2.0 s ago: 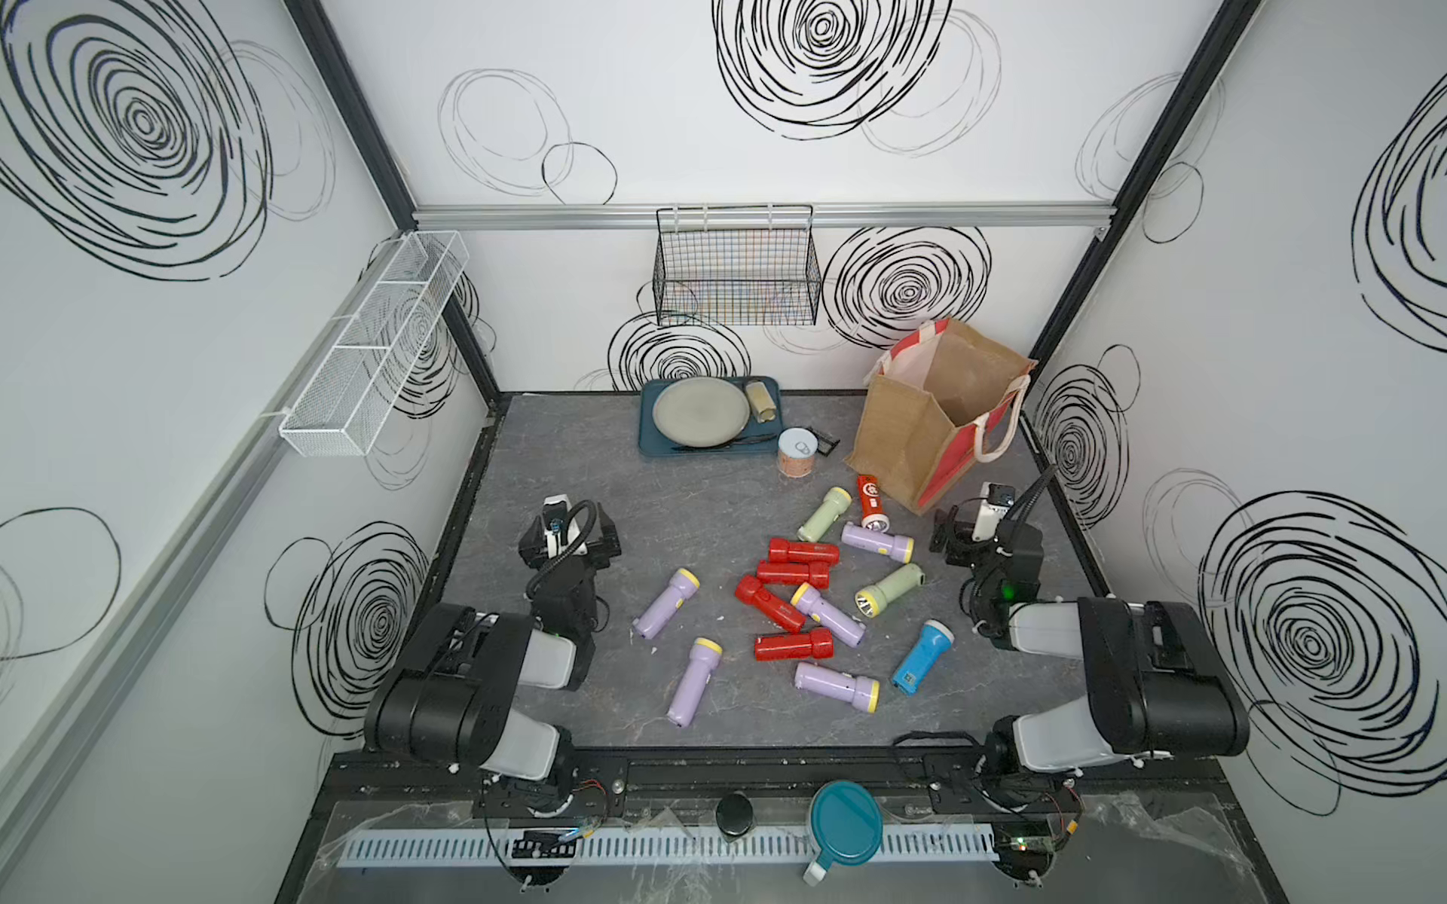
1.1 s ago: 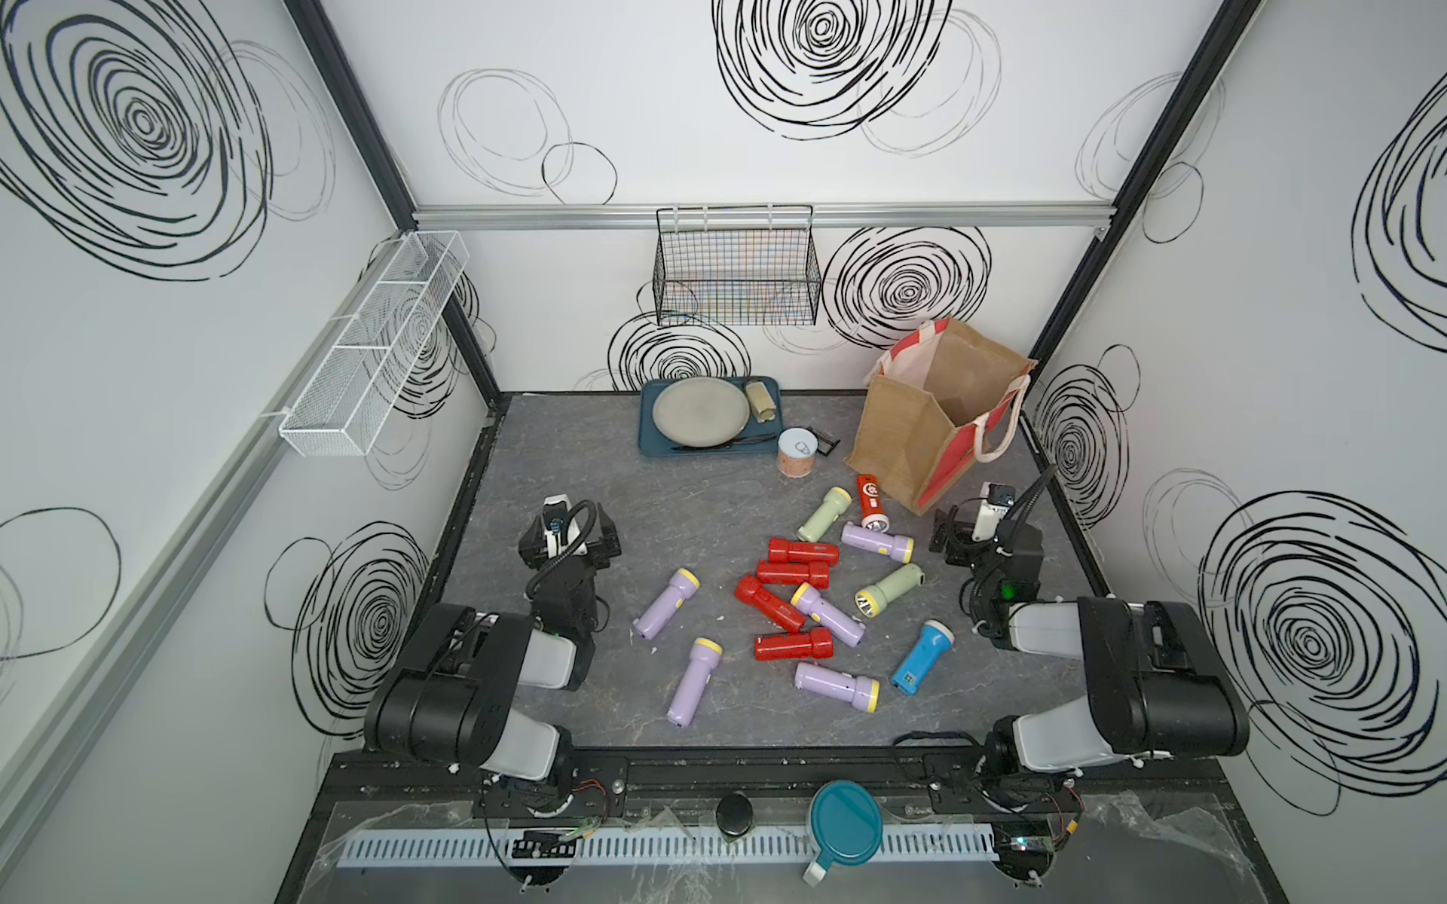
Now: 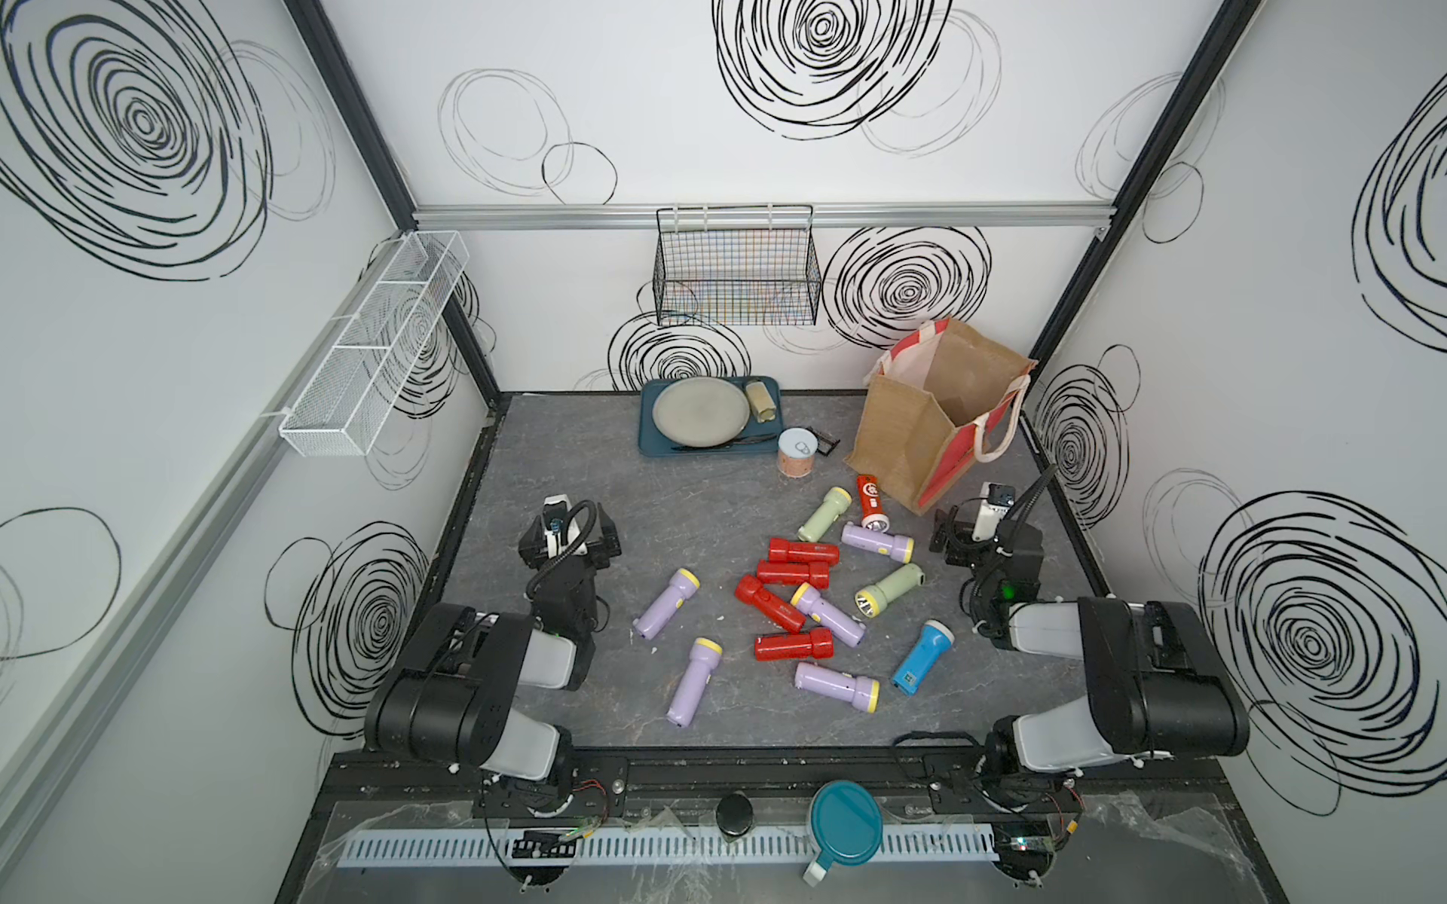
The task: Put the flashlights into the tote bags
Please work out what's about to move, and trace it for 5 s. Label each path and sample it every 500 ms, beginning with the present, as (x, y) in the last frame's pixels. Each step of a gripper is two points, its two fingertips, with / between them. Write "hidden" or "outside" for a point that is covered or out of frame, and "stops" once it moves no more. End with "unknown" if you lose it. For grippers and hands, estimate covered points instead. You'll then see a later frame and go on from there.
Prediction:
blue flashlight: (922, 655) (922, 655) (922, 655) (922, 655) (922, 655) (922, 655) (925, 657) (934, 641) (937, 524) (956, 439) (984, 386)
robot's left gripper: (540, 519)/(598, 507) (540, 519)/(598, 507) (540, 519)/(598, 507) (531, 503)/(592, 487) (626, 540)/(684, 531) (676, 546)/(735, 548) (674, 552)/(733, 551) (678, 556)/(736, 556) (689, 559)/(746, 558) (710, 547)/(767, 549) (709, 545)/(767, 548)
robot's right gripper: (937, 513)/(992, 520) (937, 513)/(992, 520) (937, 513)/(992, 521) (947, 478)/(1004, 495) (920, 556)/(973, 589) (896, 643)/(952, 675) (899, 656)/(943, 682) (915, 666)/(936, 679) (921, 556)/(942, 565) (936, 425)/(958, 434) (972, 375)/(992, 386)

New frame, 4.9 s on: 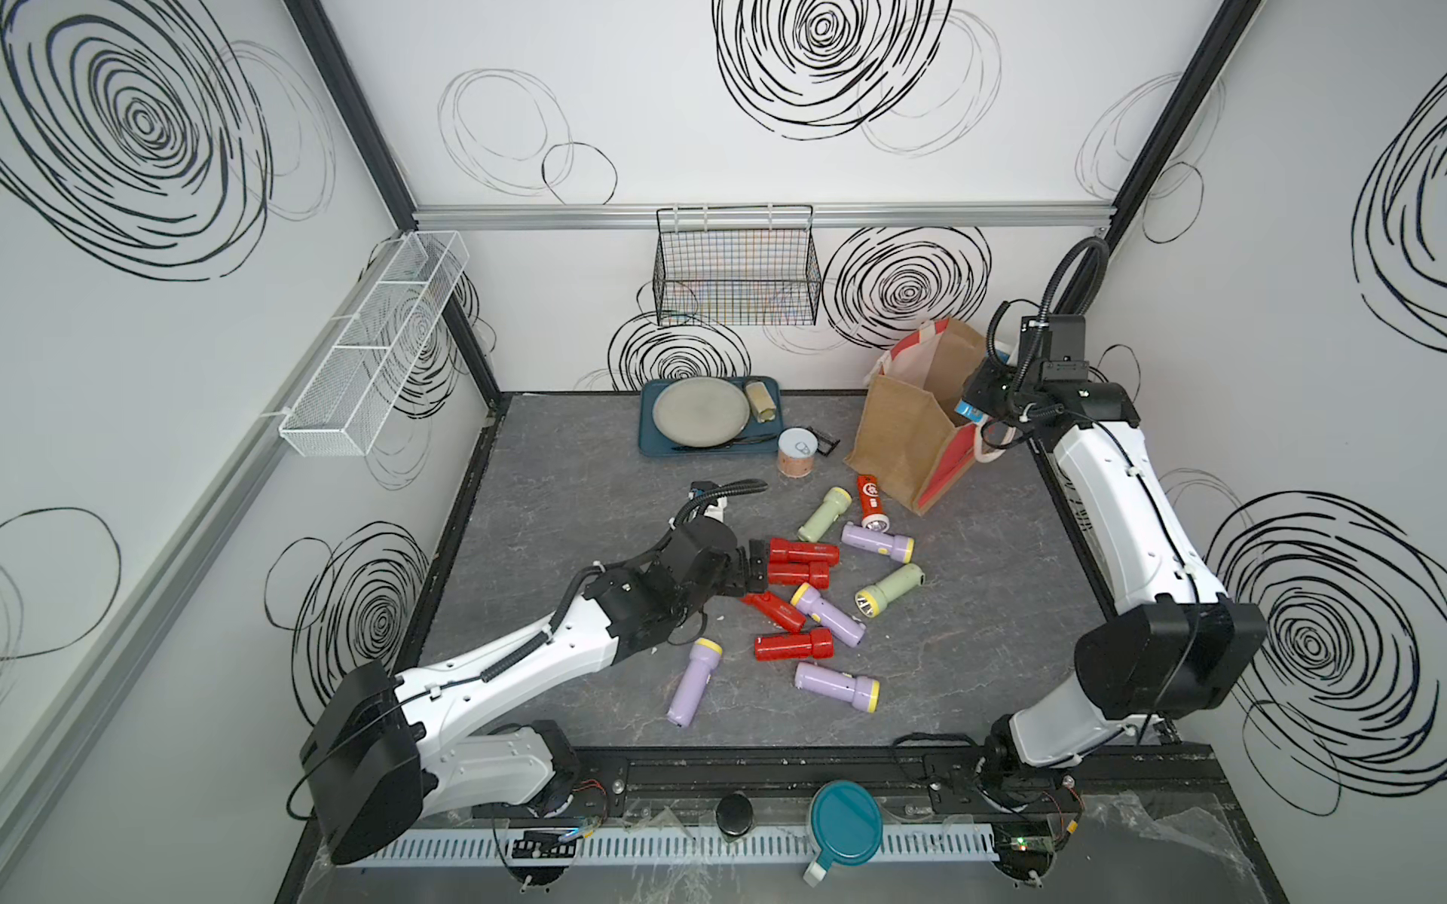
blue flashlight: (986, 386) (977, 382) (967, 410) hidden hidden hidden hidden hidden hidden hidden hidden
robot's left gripper: (709, 545)/(767, 548) (712, 538)/(771, 541) (715, 536)/(773, 540) (712, 538)/(770, 542) (709, 539)/(768, 543) (669, 551)/(728, 547) (642, 570)/(696, 576) (665, 575)/(705, 589) (676, 579)/(704, 590) (680, 581)/(705, 590) (683, 570)/(710, 574)
robot's right gripper: (970, 382)/(990, 393) (967, 378)/(986, 388) (954, 396)/(973, 404) (944, 389)/(977, 404) (934, 347)/(978, 363) (839, 399)/(896, 401) (814, 506)/(867, 511) (811, 516)/(862, 524) (810, 513)/(861, 520) (812, 512)/(862, 520) (827, 525)/(875, 533)

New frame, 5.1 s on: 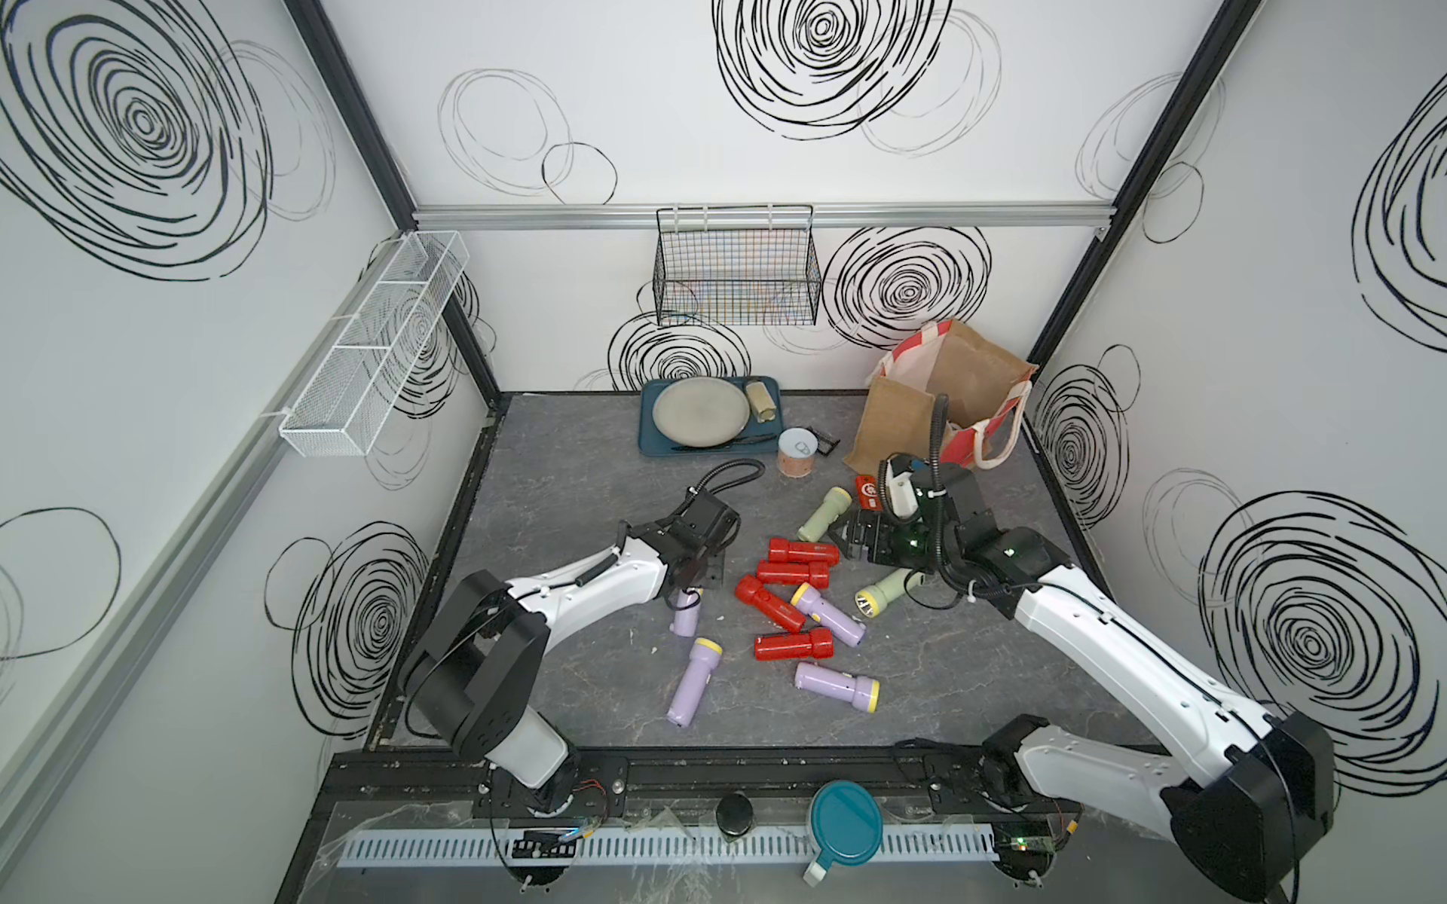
purple flashlight: (690, 597) (678, 588) (691, 573) (703, 558) (708, 547) (710, 545) (819, 453) (918, 379) (986, 341) hidden hidden
robot's left gripper: (682, 564)/(710, 566) (663, 561)/(689, 555) (666, 552)/(688, 539) (682, 539)/(700, 522) (690, 534)/(705, 516) (692, 532)/(707, 513) (687, 512)/(718, 479) (714, 519)/(765, 511) (720, 528)/(774, 526) (714, 531)/(768, 532) (697, 538)/(753, 544)
robot's right gripper: (828, 531)/(875, 538) (803, 544)/(842, 543) (753, 546)/(781, 540) (717, 567)/(739, 553) (704, 573)/(725, 557) (711, 566)/(722, 558) (782, 506)/(798, 500) (904, 371)/(924, 378) (950, 369)/(969, 379) (941, 393)/(960, 403) (914, 377)/(954, 390)

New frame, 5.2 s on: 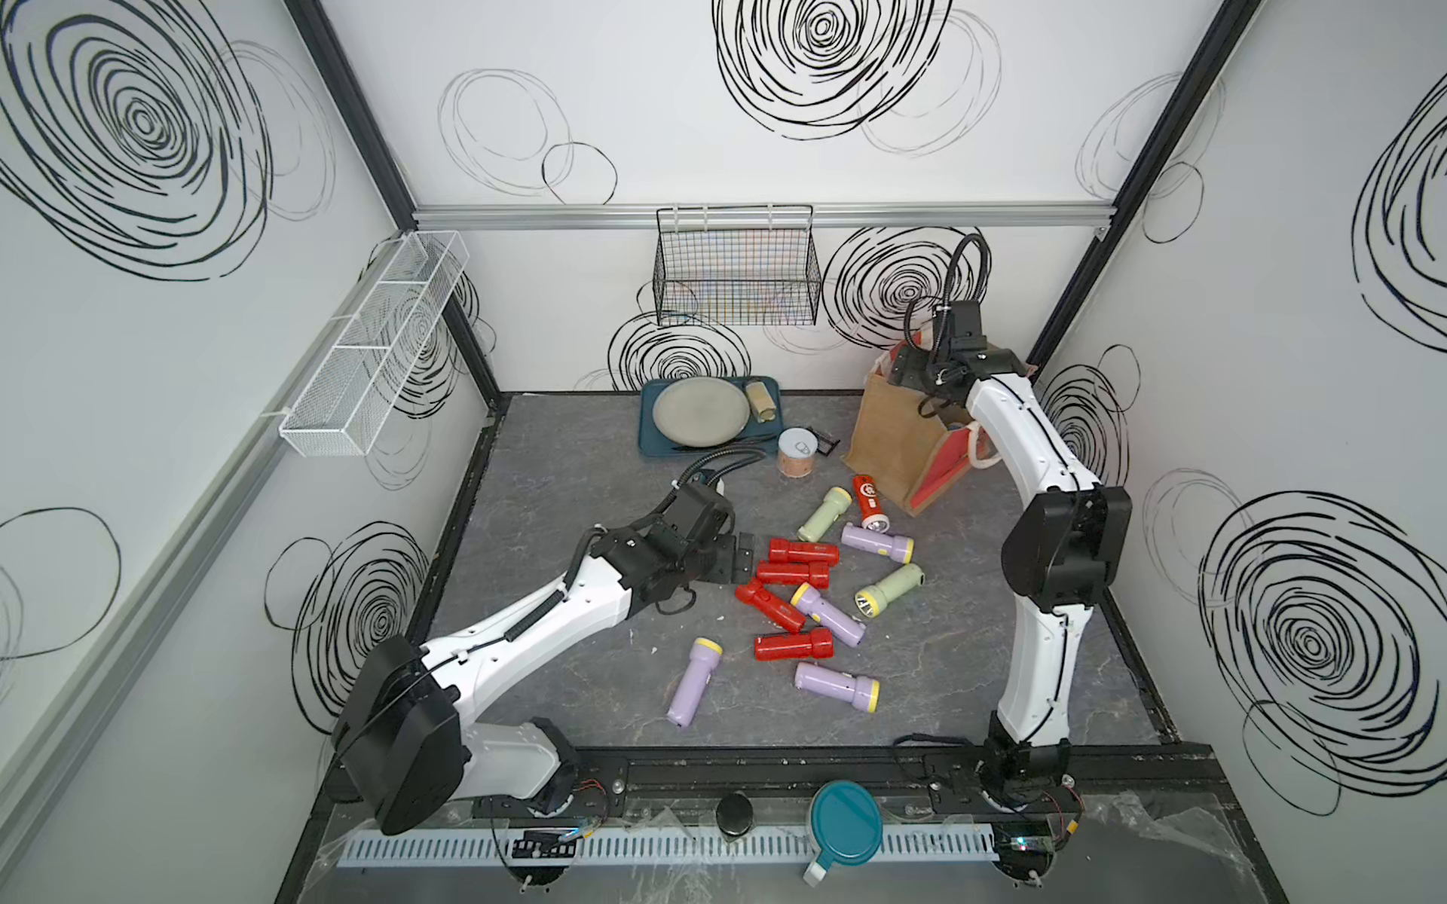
purple flashlight: (694, 680) (694, 680) (694, 680) (694, 680) (691, 672) (690, 629) (706, 542) (740, 513) (751, 511) (776, 496) (873, 418)
robot's left gripper: (692, 545)/(750, 553) (677, 588)/(734, 603) (679, 630)/(730, 651) (681, 648)/(721, 664) (692, 648)/(717, 658) (679, 600)/(706, 602) (701, 508)/(725, 499) (731, 487)/(751, 475) (740, 484)/(759, 471) (741, 487)/(767, 470) (734, 481)/(776, 459)
robot's right gripper: (902, 367)/(949, 380) (897, 328)/(956, 337) (817, 451)/(876, 453) (824, 501)/(879, 509) (820, 504)/(872, 514) (808, 513)/(853, 515) (768, 525)/(797, 517) (743, 533)/(769, 524) (736, 533)/(753, 527) (745, 530)/(757, 527) (852, 445)/(870, 448)

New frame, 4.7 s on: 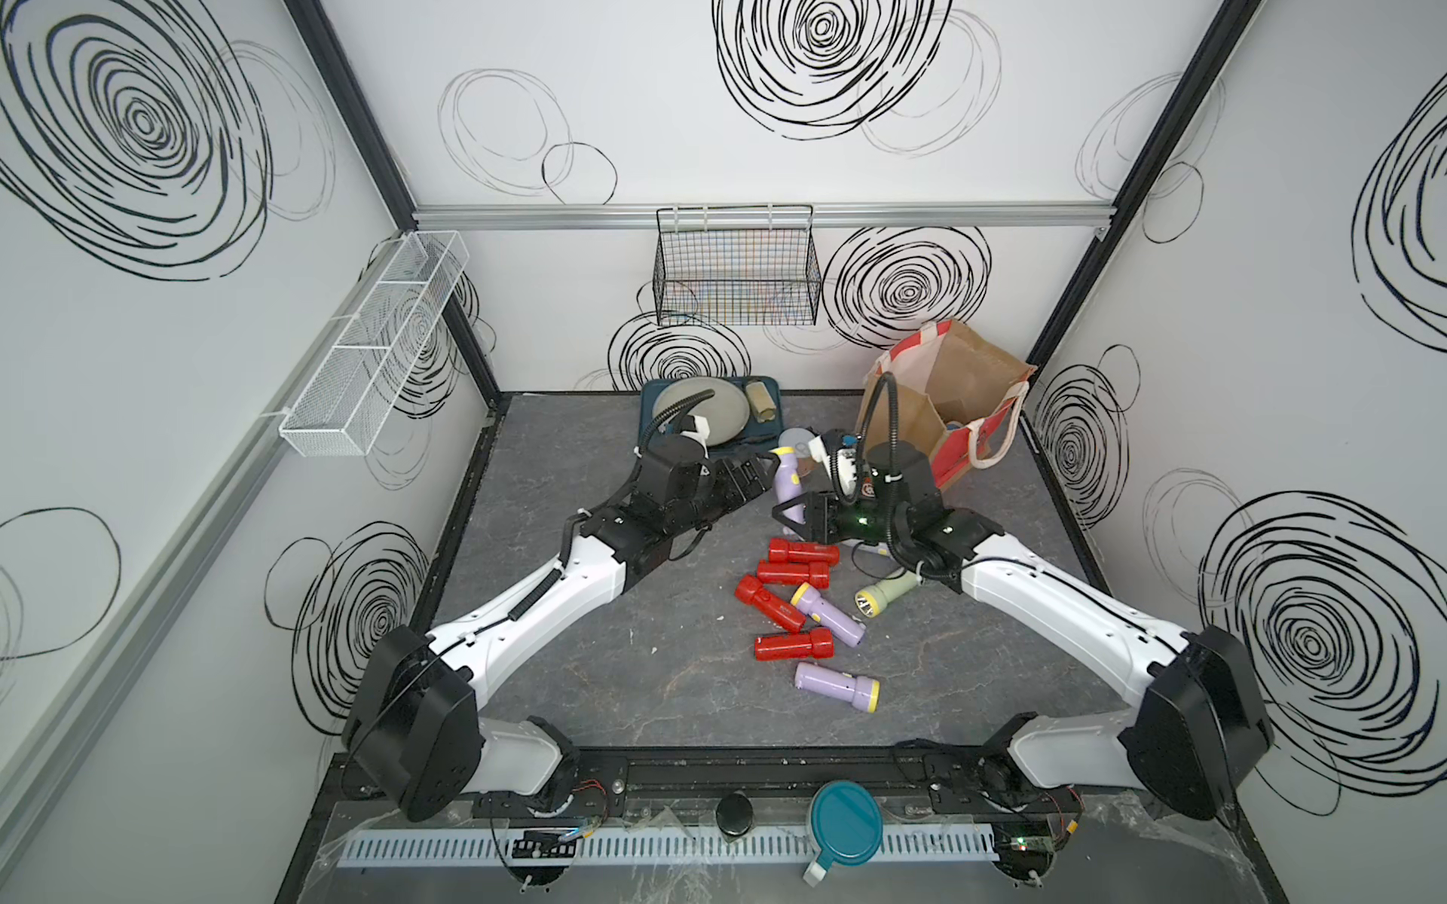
purple flashlight: (789, 488) (929, 371) (984, 339) hidden hidden hidden hidden hidden hidden hidden hidden
brown and red tote bag: (938, 414) (938, 414) (938, 414) (938, 414) (938, 414) (938, 414) (938, 414) (938, 414) (945, 419) (960, 433) (972, 447)
robot's left gripper: (737, 485)/(777, 460) (738, 491)/(785, 475) (763, 509)/(818, 506) (768, 513)/(823, 511) (769, 512)/(825, 511) (761, 507)/(816, 505) (742, 528)/(795, 527) (738, 524)/(792, 523) (739, 521)/(793, 520) (739, 521)/(792, 520) (714, 558)/(764, 554)
robot's right gripper: (775, 511)/(789, 509) (902, 393)/(922, 399) (948, 362)/(967, 371) (940, 395)/(958, 404) (934, 397)/(962, 409) (937, 349)/(982, 368) (947, 406)/(988, 440) (956, 416)/(987, 455) (961, 429)/(974, 446) (996, 454)/(1001, 459) (1009, 486)/(1015, 490)

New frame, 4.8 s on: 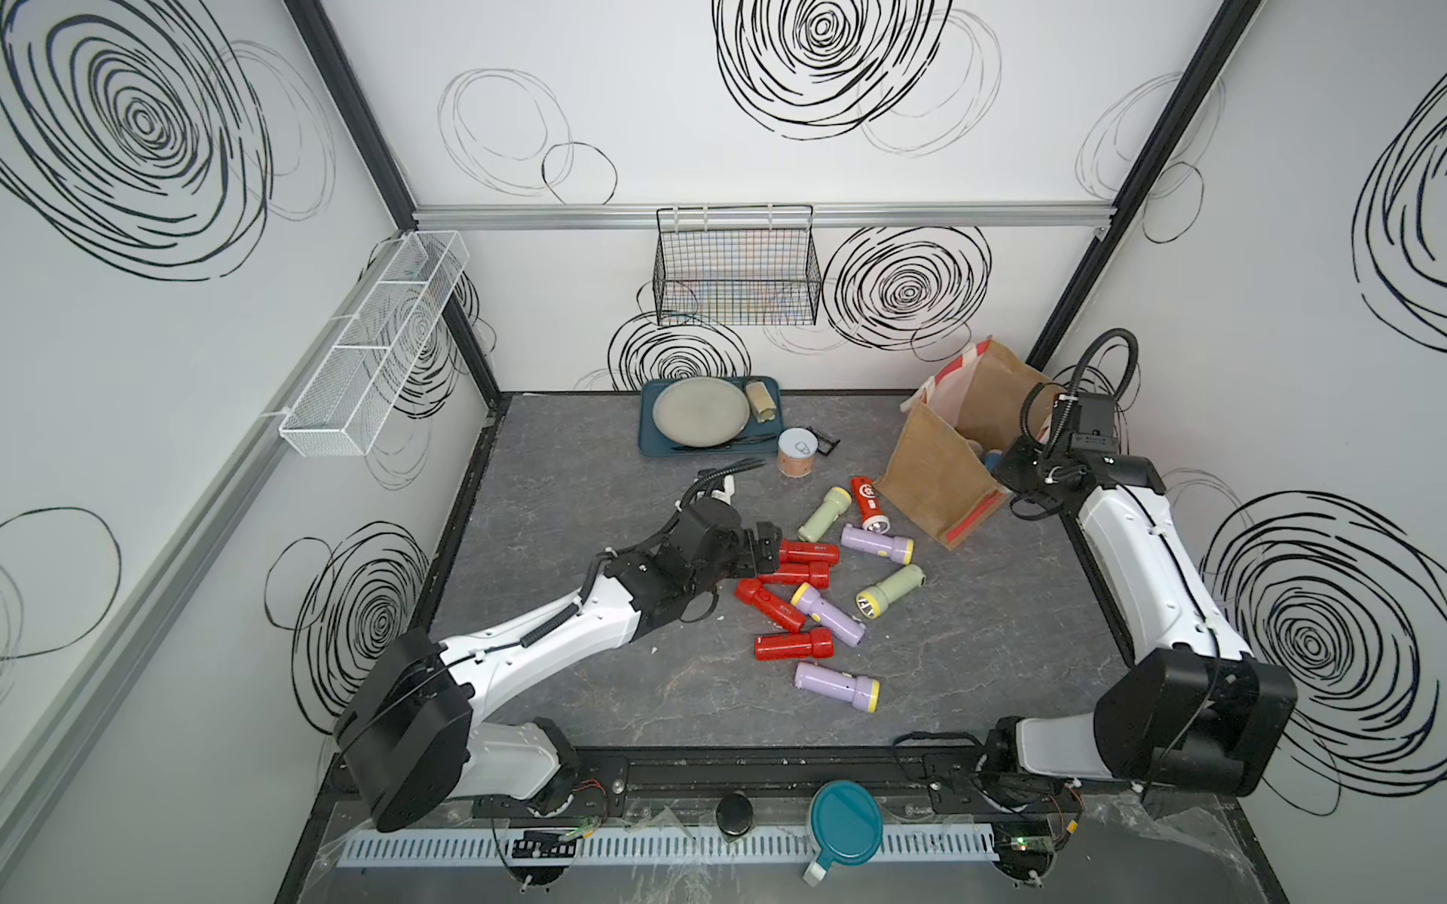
red flashlight: (769, 603) (769, 603) (769, 603) (765, 601) (763, 599) (764, 599) hidden hidden hidden (747, 527) (769, 507)
robot's left gripper: (726, 537)/(779, 533) (714, 580)/(759, 574) (726, 599)/(767, 591) (736, 596)/(764, 587) (718, 581)/(768, 569) (741, 599)/(780, 584) (753, 618)/(787, 604) (748, 619)/(771, 609) (713, 597)/(733, 590) (749, 543)/(767, 542) (767, 525)/(785, 526)
robot's right gripper: (1006, 470)/(1012, 474) (996, 485)/(1025, 501) (959, 432)/(1027, 451) (850, 461)/(919, 459) (819, 499)/(882, 493) (851, 499)/(912, 501) (862, 512)/(920, 509) (858, 514)/(913, 510) (832, 504)/(885, 512) (776, 487)/(812, 495) (756, 489)/(780, 492)

